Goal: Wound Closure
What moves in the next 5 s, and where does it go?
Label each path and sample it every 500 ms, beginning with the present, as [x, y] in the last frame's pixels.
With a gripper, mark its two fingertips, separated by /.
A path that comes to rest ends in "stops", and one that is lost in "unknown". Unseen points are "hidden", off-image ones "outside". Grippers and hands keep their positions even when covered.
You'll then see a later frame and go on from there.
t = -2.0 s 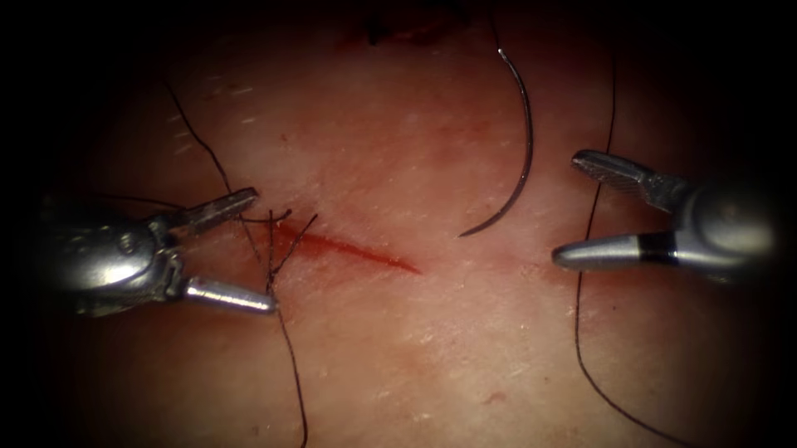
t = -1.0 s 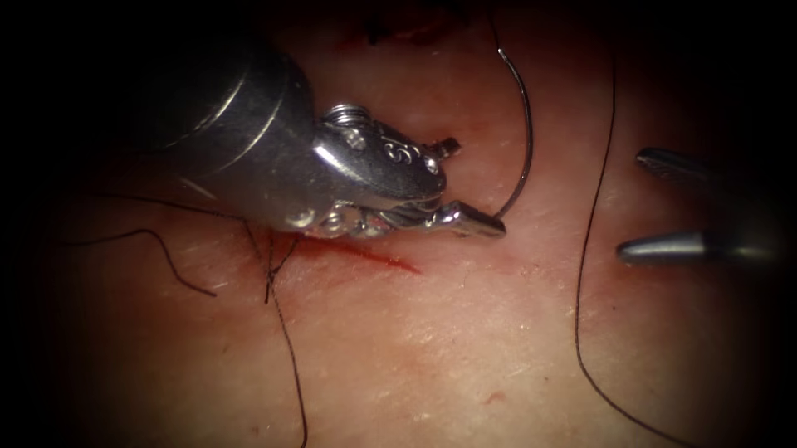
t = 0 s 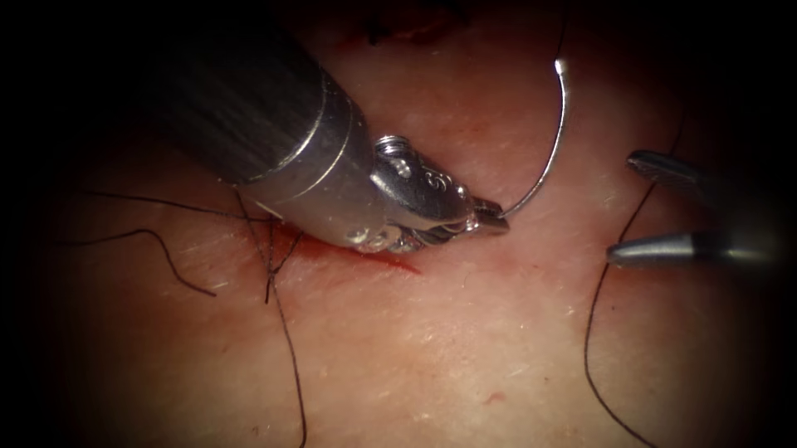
curved suture needle: [550, 159] [517, 164] [484, 168] [455, 171] [451, 171] [454, 174] [455, 172] [467, 178] [478, 182] [431, 199] [423, 212]
black suture thread: [621, 233] [609, 231] [596, 229] [584, 227] [582, 227] [581, 227] [572, 226] [558, 224] [552, 224] [518, 224] [513, 224]
left gripper: [501, 209]/[507, 227] [464, 218]/[472, 236] [428, 228]/[437, 245] [397, 235]/[407, 253] [394, 238]/[404, 256] [398, 242]/[407, 261] [405, 245]/[416, 268] [373, 223]/[403, 287] [271, 169]/[334, 302] [309, 189]/[350, 299] [370, 199]/[387, 289]
right gripper: [629, 159]/[608, 254] [579, 142]/[537, 223] [529, 125]/[467, 192] [493, 107]/[414, 162] [493, 96]/[408, 145] [472, 98]/[385, 142] [462, 100]/[396, 131] [452, 95]/[418, 110] [446, 83]/[415, 103] [375, 92]/[359, 115] [366, 106]/[356, 129]

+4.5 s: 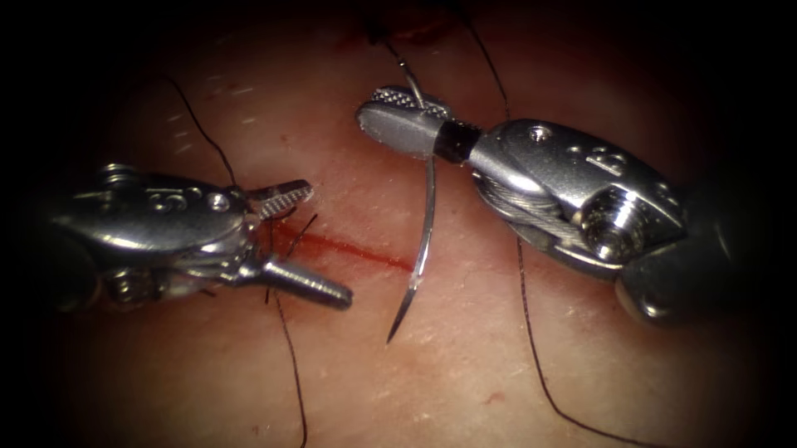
curved suture needle: [431, 199] [423, 212] [419, 217] [414, 223] [403, 222] [395, 218] [396, 217] [402, 215] [427, 184] [395, 154] [367, 130]
black suture thread: [518, 224] [513, 224] [517, 224] [521, 224] [534, 224] [532, 224] [527, 224] [528, 224] [538, 224] [517, 222] [498, 220]
left gripper: [309, 189]/[350, 299] [370, 199]/[387, 289] [398, 207]/[409, 265] [426, 215]/[431, 241] [419, 212]/[423, 231] [411, 206]/[415, 226] [414, 203]/[417, 223] [421, 205]/[423, 224] [300, 168]/[315, 287] [305, 218]/[316, 281] [310, 259]/[317, 276]
right gripper: [375, 92]/[359, 115] [366, 106]/[356, 129] [373, 89]/[351, 133] [380, 73]/[345, 136] [392, 74]/[348, 152] [402, 77]/[353, 159] [402, 86]/[356, 156] [375, 124]/[360, 151] [402, 96]/[389, 118] [366, 72]/[353, 95] [334, 56]/[322, 79]

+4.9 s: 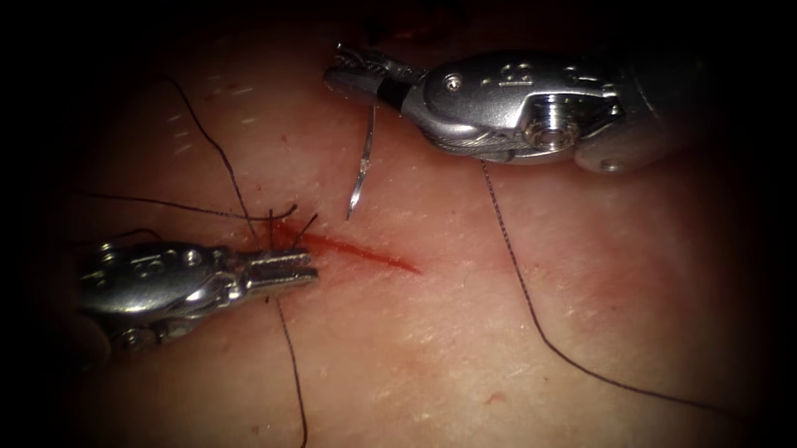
curved suture needle: [369, 129] [358, 132] [350, 134] [349, 134] [349, 134] [348, 138] [347, 145] [346, 153] [344, 179] [342, 205] [336, 221]
black suture thread: [501, 220] [489, 220] [479, 219] [477, 219] [476, 219] [471, 219] [461, 218] [452, 218] [443, 220] [435, 221] [421, 225]
left gripper: [309, 258]/[316, 275] [314, 265]/[320, 279] [315, 272]/[320, 284] [304, 278]/[308, 289] [292, 283]/[296, 294] [286, 287]/[289, 298] [287, 288]/[290, 300] [288, 290]/[291, 301] [293, 292]/[297, 304] stops
right gripper: [337, 53]/[325, 77] [321, 65]/[309, 88] [307, 74]/[296, 97] [304, 75]/[293, 98] [302, 76]/[291, 99] [299, 82]/[288, 104] [297, 95]/[286, 116] [295, 107]/[284, 128] [294, 133]/[283, 154] [293, 158]/[281, 180] [285, 172]/[275, 196]

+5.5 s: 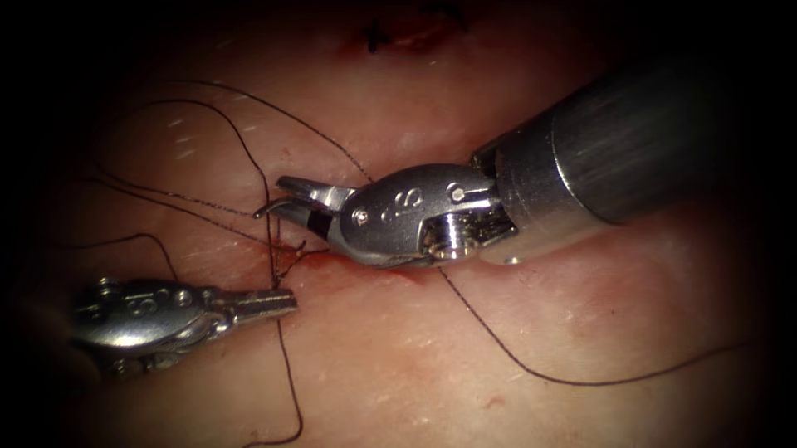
curved suture needle: [327, 231] [345, 252] [352, 234] [345, 203] [346, 192] [346, 180] [346, 173] [349, 168] [360, 159] [364, 154] [365, 150]
black suture thread: [411, 229] [421, 228] [444, 220] [457, 217] [465, 219] [473, 220] [477, 220] [481, 220] [495, 223] [502, 224] [507, 224]
right gripper: [278, 182]/[269, 205] [296, 204]/[286, 227] [307, 189]/[296, 211] [301, 159]/[290, 182] [304, 148]/[294, 171] [307, 136]/[298, 159] [311, 125]/[302, 148] [319, 114]/[306, 137] [332, 100]/[321, 120] [339, 92]/[327, 111] [344, 85]/[332, 103]

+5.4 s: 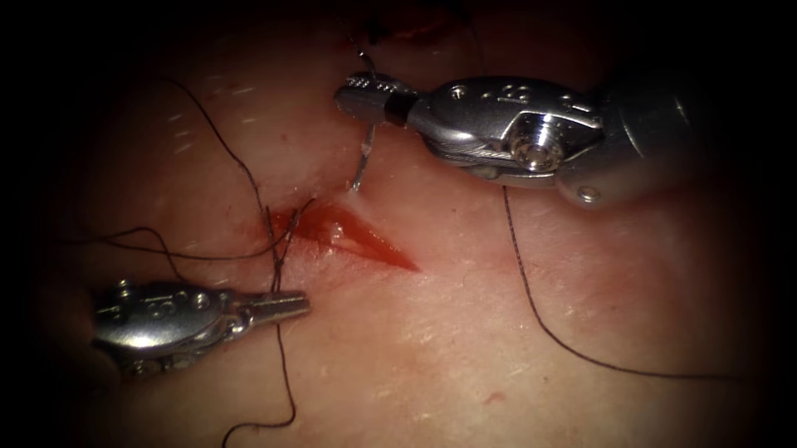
curved suture needle: [366, 147] [354, 154] [340, 184] [335, 211] [334, 227] [335, 235] [338, 236] [341, 235] [342, 233] [342, 238] [341, 241]
black suture thread: [511, 224] [500, 224] [479, 224] [461, 224] [448, 224] [455, 224] stops
left gripper: [305, 296]/[309, 309] [300, 294]/[303, 307] [297, 292]/[301, 306] [301, 291]/[308, 317] [309, 288]/[322, 335] [320, 285]/[335, 346] [328, 286]/[342, 348] [333, 290]/[344, 348] [325, 295]/[335, 352] [296, 305]/[306, 359] [304, 307]/[313, 357]
right gripper: [347, 80]/[335, 97] [335, 93]/[321, 111] [320, 131]/[304, 147] [313, 161]/[290, 181] [309, 176]/[275, 206] [321, 175]/[282, 208] [351, 157]/[314, 198] [368, 139]/[338, 185] [324, 140]/[314, 159] [329, 148]/[317, 166] [334, 161]/[320, 175]

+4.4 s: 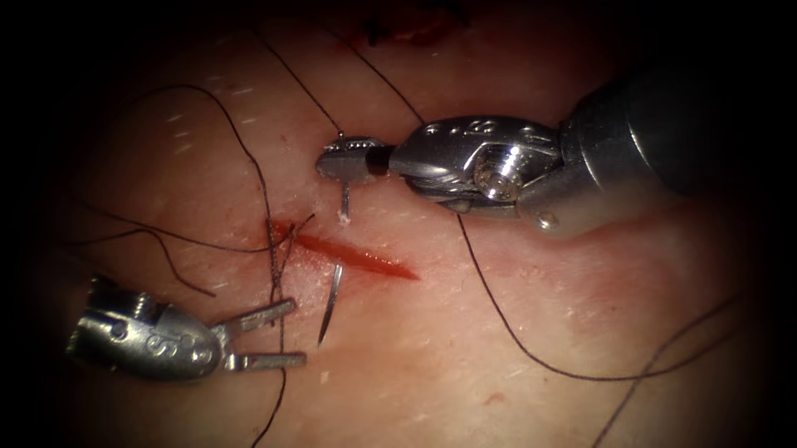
curved suture needle: [342, 238] [341, 241] [342, 263] [342, 269] [341, 267] [340, 270] [328, 287] [316, 304] hidden [311, 188] [327, 238]
black suture thread: [462, 224] [460, 224] [460, 224] [457, 224] [457, 224] [463, 225] [489, 230] [515, 235] [518, 239] [507, 235] [501, 230]
left gripper: [294, 305]/[305, 360] [302, 307]/[311, 358] [307, 309]/[314, 355] [321, 302]/[332, 352] [318, 288]/[342, 358] [343, 307]/[357, 352] [326, 338]/[336, 376] [309, 369]/[316, 400] [291, 155]/[300, 181] [294, 158]/[303, 185] [322, 312]/[328, 338]
right gripper: [327, 146]/[316, 164] [333, 158]/[319, 174] [324, 180]/[303, 206] [343, 165]/[321, 194] [353, 171]/[335, 202] [362, 172]/[342, 206] [373, 173]/[354, 207] [383, 175]/[365, 209] [395, 184]/[380, 222] [400, 186]/[386, 226] [399, 177]/[383, 212]

